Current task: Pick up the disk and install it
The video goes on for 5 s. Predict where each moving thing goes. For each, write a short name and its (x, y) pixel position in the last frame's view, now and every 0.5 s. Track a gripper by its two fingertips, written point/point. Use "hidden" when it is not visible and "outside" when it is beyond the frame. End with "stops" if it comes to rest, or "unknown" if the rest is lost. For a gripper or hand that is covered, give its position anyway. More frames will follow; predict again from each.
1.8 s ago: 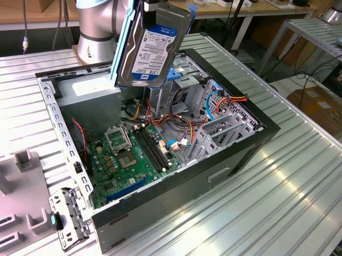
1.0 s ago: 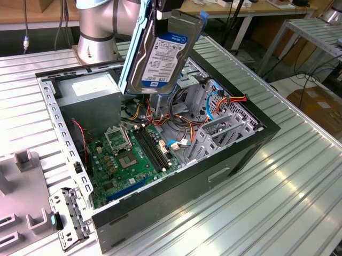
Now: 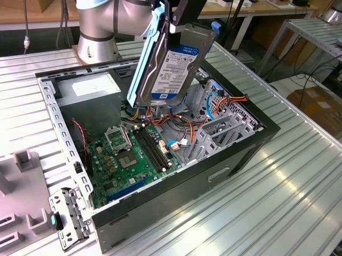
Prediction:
hard drive in blue caddy: (171, 62) (175, 66) (179, 70) (181, 70) (184, 70) (189, 68) (193, 68) (199, 72) (205, 76) (208, 79) (212, 84)
gripper: (165, 39)/(174, 47) (169, 43)/(178, 52) (173, 45)/(183, 54) (174, 45)/(183, 54) (176, 45)/(186, 54) (182, 44)/(192, 53) (185, 46)/(195, 55) (194, 52)/(204, 62) (194, 55)/(204, 65) (199, 57)/(209, 67) (202, 65)/(212, 74)

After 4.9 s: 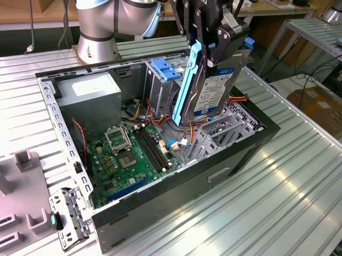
hard drive in blue caddy: (212, 83) (216, 86) (220, 88) (224, 89) (229, 90) (233, 91) (235, 93) (234, 94) (234, 96) (233, 98) (230, 105)
gripper: (202, 64)/(212, 73) (206, 67)/(216, 76) (213, 68)/(223, 77) (226, 66)/(236, 75) (228, 67)/(238, 76) (231, 71)/(242, 79) (232, 73)/(242, 81) (233, 76)/(243, 85) (233, 77)/(243, 86) (231, 79)/(242, 87) (231, 81)/(241, 89)

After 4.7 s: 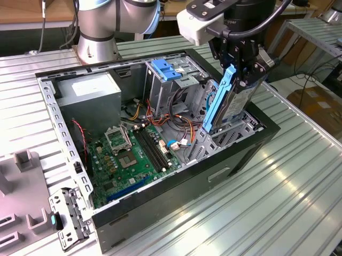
hard drive in blue caddy: (233, 99) (228, 109) (223, 119) (219, 129) (214, 139) stops
gripper: (231, 79)/(241, 88) (231, 81)/(241, 89) (230, 80)/(241, 90) (235, 86)/(237, 88) (238, 87)/(238, 87) (240, 86)/(240, 87) (240, 86)/(240, 87) (240, 86)/(240, 87) (241, 86)/(242, 86) (246, 86)/(247, 87) (247, 87)/(248, 87)

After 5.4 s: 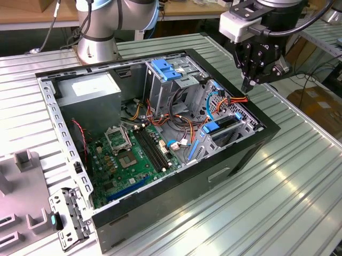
gripper: (249, 87)/(249, 88) (255, 86)/(255, 86) (255, 85)/(255, 85) (257, 86)/(257, 86) (263, 84)/(263, 84) (266, 83)/(267, 83) (264, 83)/(264, 83) (261, 85)/(261, 85) stops

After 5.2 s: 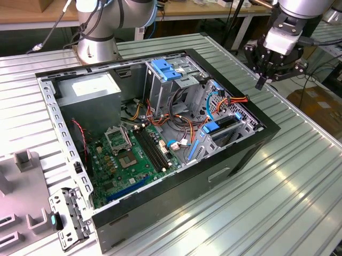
gripper: (260, 84)/(260, 84) (257, 83)/(258, 83) (254, 82)/(254, 82) (254, 83)/(255, 83) (256, 86)/(256, 86) (251, 88)/(251, 88) (247, 92)/(256, 93) (245, 94)/(253, 95) stops

